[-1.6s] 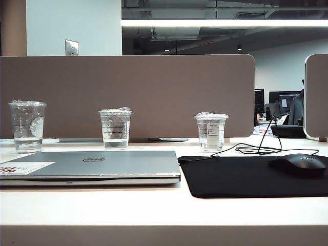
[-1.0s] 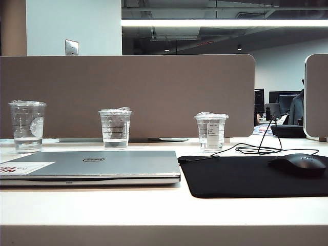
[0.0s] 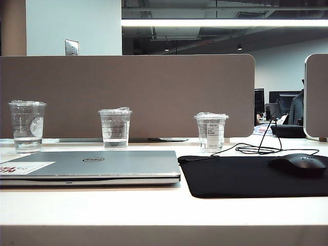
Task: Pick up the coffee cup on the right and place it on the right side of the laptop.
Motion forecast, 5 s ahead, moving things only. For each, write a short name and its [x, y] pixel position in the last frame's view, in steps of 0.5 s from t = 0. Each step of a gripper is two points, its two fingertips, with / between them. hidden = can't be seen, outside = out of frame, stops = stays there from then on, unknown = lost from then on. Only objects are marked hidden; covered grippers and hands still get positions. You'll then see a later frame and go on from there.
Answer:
clear plastic cup with white label: [211, 132] [211, 132] [211, 132] [211, 132] [211, 132] [211, 132] [210, 132] [209, 131] [208, 131] [208, 124] [212, 90]
robot's left gripper: outside [33, 7]/[33, 7] [65, 14]/[65, 14] stops
robot's right gripper: outside [308, 27]/[309, 27] [286, 59]/[286, 59] [236, 88]/[261, 91] [220, 115]/[245, 117] [206, 125]/[229, 127] [202, 131]/[225, 132] [197, 135]/[220, 136] [193, 136]/[215, 137] [200, 137]/[210, 138] [203, 92]/[214, 93]

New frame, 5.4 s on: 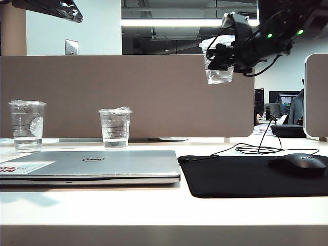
clear plastic cup with white label: [218, 59] [229, 95] [224, 126] [221, 137] [221, 140] stops
robot's right gripper: [210, 65]/[221, 66] [216, 102]/[228, 105] [210, 133]/[222, 135] [206, 147]/[219, 148] [201, 152]/[229, 156] [217, 145]/[246, 150] [259, 105]/[259, 105] [299, 74]/[300, 74] outside outside outside

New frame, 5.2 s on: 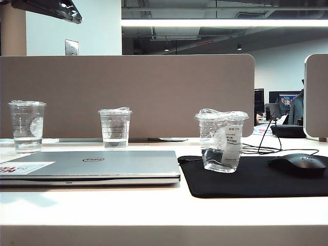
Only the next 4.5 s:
robot's left gripper: [66, 16]/[66, 16] [66, 16]/[66, 16] [66, 16]/[66, 16] [66, 15]/[66, 15] outside outside outside stops

